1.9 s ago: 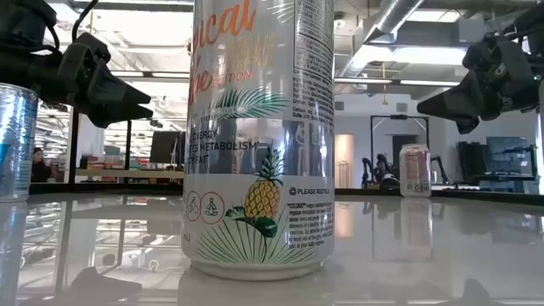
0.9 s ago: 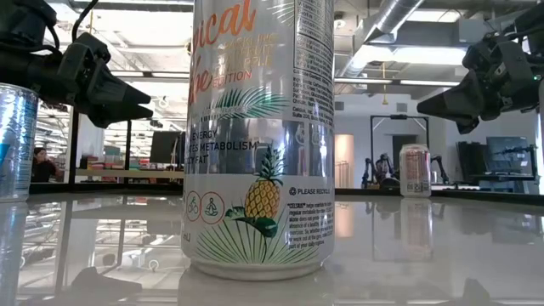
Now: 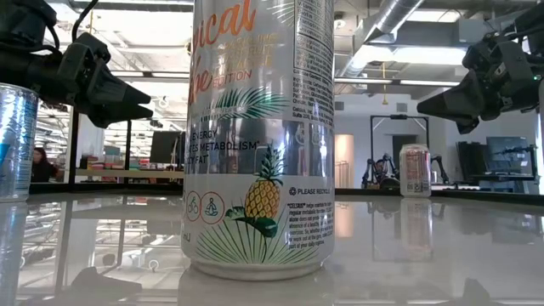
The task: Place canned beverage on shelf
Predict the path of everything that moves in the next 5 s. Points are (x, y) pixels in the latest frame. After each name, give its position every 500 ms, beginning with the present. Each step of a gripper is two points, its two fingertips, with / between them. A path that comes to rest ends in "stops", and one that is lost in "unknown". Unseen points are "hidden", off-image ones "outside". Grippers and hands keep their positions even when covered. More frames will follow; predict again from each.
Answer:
robot's left gripper: (152, 114)/(149, 103) (152, 114)/(149, 103) (149, 118)/(155, 101) (137, 94)/(151, 80) (160, 83)/(169, 64) (252, 59)/(256, 44) (309, 70)/(306, 53) (305, 84)/(295, 67) (296, 127)/(291, 117) (291, 135)/(284, 128) (268, 104)/(260, 97)
robot's right gripper: (417, 110)/(416, 112) (417, 110)/(416, 112) (415, 99)/(414, 100) (406, 48)/(406, 50) (362, 59)/(361, 63) (363, 80)/(360, 83) (366, 87)/(363, 89) (364, 83)/(362, 87) (365, 84)/(362, 87) (363, 89)/(360, 91) (363, 89)/(360, 92)

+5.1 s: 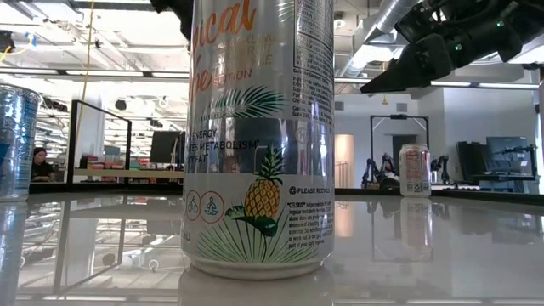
robot's left gripper: (264, 89)/(256, 81) (248, 100)/(246, 96) (257, 119)/(256, 115) (259, 126)/(257, 123) (258, 131)/(257, 128) (257, 133)/(257, 128) (259, 134)/(259, 131) (259, 134)/(259, 131) (258, 120)/(258, 117) (230, 100)/(229, 88) (233, 45)/(224, 32)
robot's right gripper: (363, 89)/(360, 92) (363, 89)/(360, 92) (364, 92)/(361, 94) (364, 93)/(361, 95) (364, 93)/(361, 95) (364, 93)/(361, 94) (364, 93)/(361, 94) (364, 93)/(361, 95) (365, 94)/(362, 96) (366, 94)/(365, 101) outside/(404, 18)

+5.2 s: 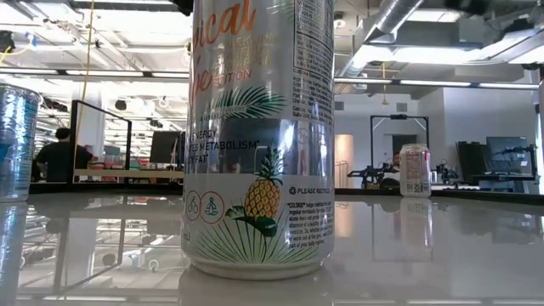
white and pink beverage can: (415, 171) (415, 171) (415, 171) (415, 171) (414, 171) (397, 158) (373, 138) hidden hidden hidden hidden
robot's left gripper: (238, 26)/(229, 17) (231, 34)/(223, 18) (225, 37)/(217, 22) (224, 40)/(216, 25) (223, 41)/(215, 27) (223, 40)/(214, 26) (224, 32)/(211, 12) (222, 34)/(207, 11) (217, 37)/(200, 12) (214, 37)/(194, 14) (210, 38)/(182, 9)
robot's right gripper: outside (394, 42)/(405, 57) (397, 106)/(418, 107) (399, 129)/(429, 130) (397, 155)/(429, 156) (388, 145)/(413, 149) (338, 77)/(346, 100) (290, 95)/(294, 112) (242, 108)/(245, 114) (235, 112)/(240, 123) (289, 69)/(287, 91)

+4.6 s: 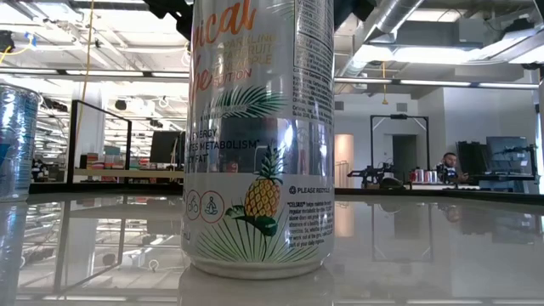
robot's left gripper: (214, 35)/(192, 11) (212, 50)/(186, 23) (224, 60)/(202, 36) (228, 83)/(207, 62) (238, 110)/(209, 92) (243, 119)/(211, 107) (241, 138)/(213, 129) (246, 122)/(240, 117) (242, 114)/(247, 109) (248, 117)/(251, 111) (250, 126)/(253, 121)
robot's right gripper: (235, 97)/(240, 110) (294, 68)/(289, 89) (259, 126)/(259, 126) (273, 131)/(273, 131) (285, 129)/(285, 129) (284, 129)/(285, 129) (285, 129)/(285, 129) (291, 132)/(292, 132) (294, 134)/(295, 134) (292, 120)/(292, 120) (290, 120)/(291, 120)

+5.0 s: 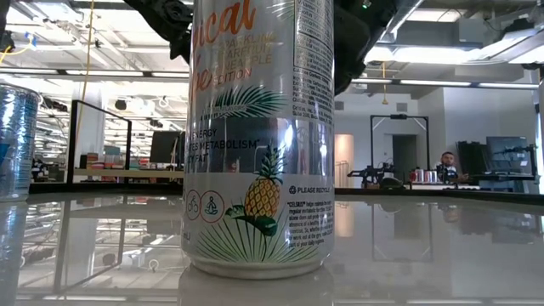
robot's left gripper: (250, 126)/(253, 121) (250, 127)/(253, 122) (250, 127)/(252, 122) (252, 125)/(254, 121) (254, 124)/(256, 119) (254, 128)/(257, 124) (252, 132)/(256, 129) (250, 133)/(255, 131) (243, 129)/(245, 125) (222, 111)/(225, 104) (219, 48)/(223, 32)
robot's right gripper: (290, 120)/(291, 120) (287, 118)/(288, 119) (293, 84)/(294, 84) (298, 57)/(298, 58) (298, 56)/(298, 57) (298, 57)/(298, 57) (299, 58)/(299, 58) (300, 58)/(300, 59) (301, 59)/(301, 60) (319, 50)/(319, 50) (348, 59)/(348, 60)

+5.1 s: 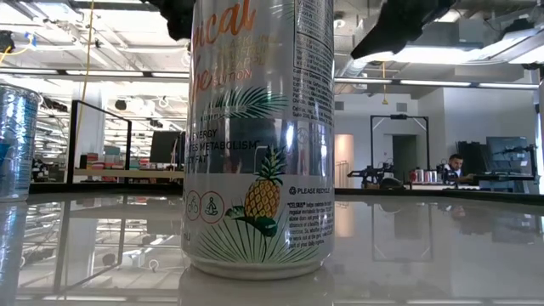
robot's left gripper: (218, 39)/(220, 21) (213, 55)/(213, 36) (214, 58)/(214, 40) (213, 60)/(215, 42) (213, 60)/(215, 42) (212, 60)/(215, 42) (210, 64)/(206, 41) (204, 68)/(195, 46) (145, 74)/(134, 46) (66, 81)/(46, 53) (42, 104)/(21, 89)
robot's right gripper: (352, 55)/(352, 56) (353, 42)/(353, 42) (330, 88)/(331, 89) (326, 78)/(332, 83) (324, 50)/(328, 62) outside/(327, 7) outside outside outside outside outside

